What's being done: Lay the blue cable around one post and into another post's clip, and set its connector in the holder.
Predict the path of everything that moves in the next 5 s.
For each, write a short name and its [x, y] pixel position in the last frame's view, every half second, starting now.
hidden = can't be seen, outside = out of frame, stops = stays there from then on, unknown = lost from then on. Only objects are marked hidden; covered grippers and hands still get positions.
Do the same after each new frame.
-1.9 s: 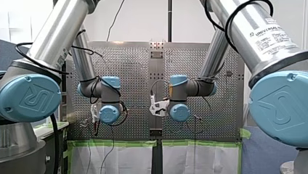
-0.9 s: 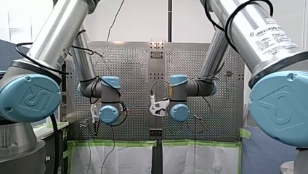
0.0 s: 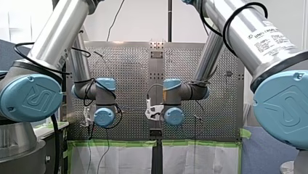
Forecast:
blue cable with connector: [112, 121] [110, 123] [110, 119] [112, 111] [113, 103] [110, 93] [103, 86] [97, 81] [93, 80] [89, 81] [85, 79]
robot's left gripper: [114, 108] [112, 109] [114, 104] [115, 93] [117, 78] [113, 61] [106, 51] [99, 35] [96, 41] [93, 45] [87, 36]
robot's right gripper: [164, 108] [167, 115] [164, 109] [163, 94] [163, 75] [163, 56] [161, 48] [156, 48] [149, 45] [145, 41] [143, 42]

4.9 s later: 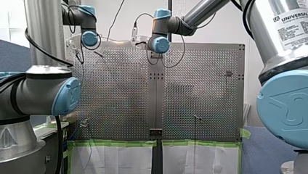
blue cable with connector: [85, 79] [83, 80] [80, 81] [79, 82] [78, 84] [79, 86] [80, 87] [83, 87] [85, 88] stops
robot's left gripper: [89, 37] [82, 37] [84, 43] [83, 46] [82, 49] [83, 52] [85, 58] [87, 58] [87, 60] [88, 61] [90, 63]
robot's right gripper: [144, 42] [142, 40] [142, 39] [141, 40] [138, 42] [136, 43] [136, 47] [136, 54] [136, 60] [136, 69] [136, 69]

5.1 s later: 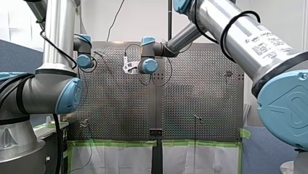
blue cable with connector: [87, 90] [88, 90] [88, 89] [88, 89] [90, 89] [93, 88] [96, 89] [99, 90] [104, 91] [108, 92] [114, 93]
robot's left gripper: [90, 64] [92, 64] [92, 64] [90, 64] [91, 64] [91, 64] [93, 64] [94, 69] stops
robot's right gripper: [136, 69] [136, 70] [136, 70] [139, 75] [150, 81] [160, 88] [170, 94] [181, 100] [189, 106] [198, 112] [207, 119]

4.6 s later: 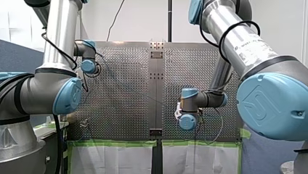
blue cable with connector: [109, 92] [115, 93] [120, 93] [124, 95] [127, 97] [131, 99] [133, 101] [133, 101] [133, 102] stops
robot's right gripper: [199, 113] [210, 121] [219, 123] [225, 124] [223, 135] [226, 143] [230, 144] [228, 134] [224, 122] [223, 122] [221, 122]

